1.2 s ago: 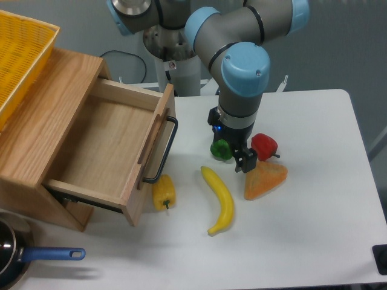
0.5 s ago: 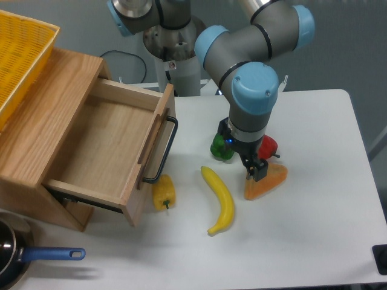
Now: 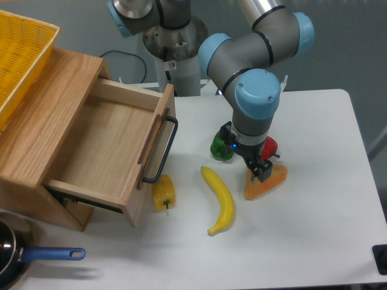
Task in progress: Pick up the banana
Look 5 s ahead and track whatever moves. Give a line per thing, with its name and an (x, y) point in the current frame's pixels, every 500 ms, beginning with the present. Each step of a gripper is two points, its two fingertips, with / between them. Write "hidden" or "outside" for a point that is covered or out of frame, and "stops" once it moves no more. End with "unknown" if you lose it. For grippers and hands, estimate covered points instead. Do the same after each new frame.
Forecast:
gripper: (254, 177)/(231, 152) (250, 186)/(222, 166) (251, 196)/(219, 184) (243, 204)/(212, 192) (247, 214)/(216, 202) (247, 217)/(217, 205) (247, 216)/(217, 204) (246, 216)/(216, 204) (245, 217)/(216, 205) (240, 216)/(220, 207) (237, 214)/(222, 208)

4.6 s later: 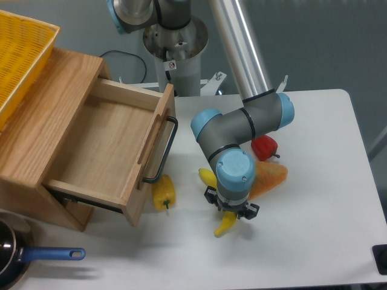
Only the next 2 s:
yellow banana: (224, 201) (227, 198) (228, 197) (229, 196) (230, 192)
gripper: (239, 215)/(220, 207) (236, 214)/(223, 208) (235, 213)/(226, 210) (239, 217)/(230, 213) (239, 212)/(230, 206)

